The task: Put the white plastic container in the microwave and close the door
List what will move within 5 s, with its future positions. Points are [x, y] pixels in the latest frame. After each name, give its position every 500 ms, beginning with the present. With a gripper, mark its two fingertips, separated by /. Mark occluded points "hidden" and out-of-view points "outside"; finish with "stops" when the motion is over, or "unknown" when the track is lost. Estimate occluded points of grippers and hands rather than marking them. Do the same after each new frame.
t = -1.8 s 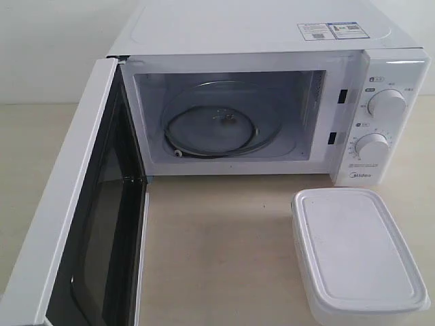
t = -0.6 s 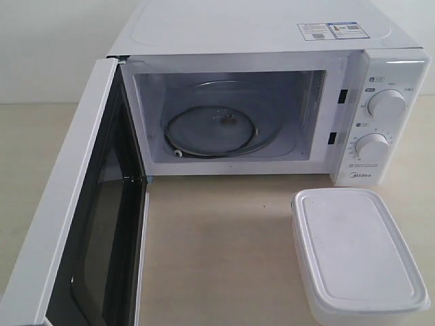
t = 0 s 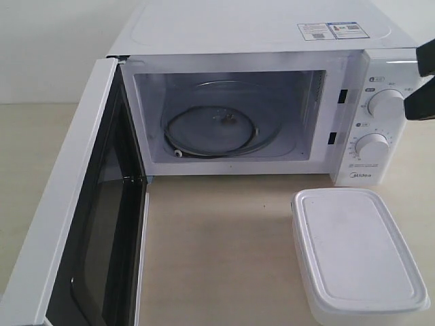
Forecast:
white plastic container: [358, 256] [358, 256] [358, 256] [358, 256] [358, 256] [358, 256] [352, 256] [341, 254] [338, 253] [332, 251] [326, 238]
robot's right gripper: [409, 106]/[410, 106] [415, 102]/[415, 102] [421, 197]/[421, 197] [391, 218]/[434, 234] [373, 223]/[412, 242] [369, 231]/[408, 250] [363, 236]/[400, 257] [372, 242]/[386, 250] [372, 243]/[386, 250] [373, 243]/[380, 247] [365, 223]/[370, 226]

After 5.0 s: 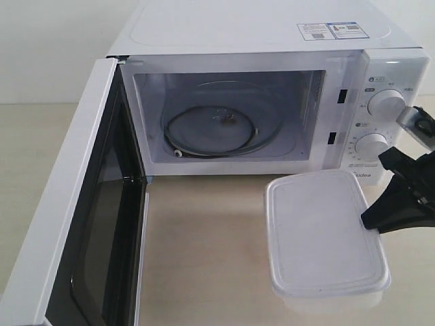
white plastic container: [326, 238] [286, 215] [263, 213] [257, 234] [244, 233] [228, 213] [226, 193] [237, 170] [233, 128] [225, 117] [229, 115]
robot's right gripper: [365, 223]/[370, 226] [348, 193]/[353, 197] [306, 206]/[311, 207] [305, 232]/[310, 234] [285, 232]/[292, 234] [267, 219]/[274, 221] [258, 206]/[262, 211] [259, 201]/[263, 206] [247, 142]/[249, 148] [235, 133]/[236, 138] [243, 122]/[245, 127]

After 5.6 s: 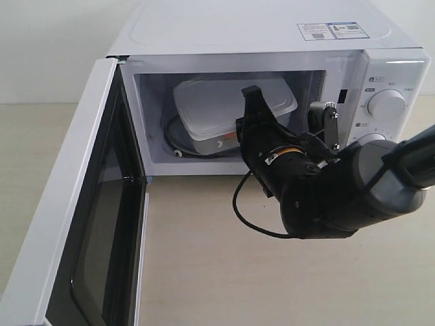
white plastic container: [235, 113] [233, 119] [232, 121] [232, 121] [230, 118] [223, 110] [220, 107] stops
robot's right gripper: [241, 120]/[243, 128] [236, 122]/[239, 132] [218, 127]/[233, 149] [222, 150]/[222, 150] [220, 147]/[221, 147] [209, 119]/[209, 119] [226, 140]/[226, 140] [245, 178]/[245, 178] [260, 192]/[260, 192] [271, 219]/[272, 219] [278, 211]/[279, 211]

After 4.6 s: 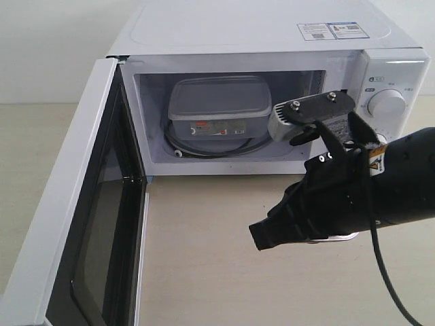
robot's right gripper: [271, 219]/[272, 219] [286, 177]/[287, 177] outside outside outside outside outside outside stops

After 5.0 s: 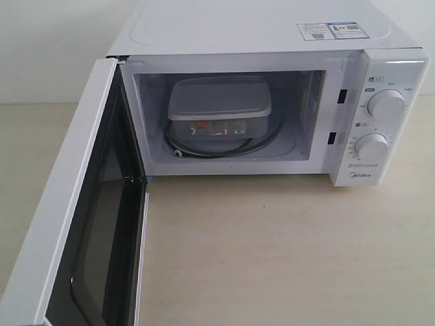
white microwave door: [90, 211] [90, 211] [90, 211] [96, 213] [193, 197] [239, 139] [238, 143] [237, 150] stops
robot's left gripper: outside outside outside [60, 201]/[60, 204] [167, 172]/[168, 174] [208, 103]/[210, 105] [216, 104]/[218, 106] [217, 101]/[219, 103] [201, 53]/[203, 55] outside outside

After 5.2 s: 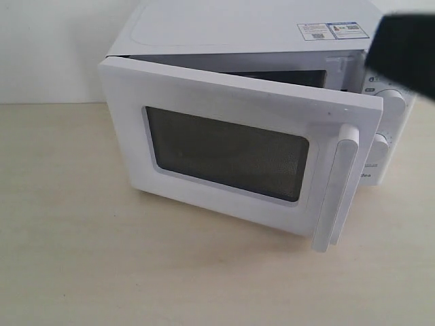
robot's right gripper: [364, 42]/[364, 42] [329, 48]/[329, 48] outside outside [314, 256]/[314, 255] [259, 198]/[259, 198] [268, 175]/[269, 175] [230, 119]/[230, 119] [226, 117]/[226, 118] [243, 99]/[243, 99] [232, 152]/[232, 152]

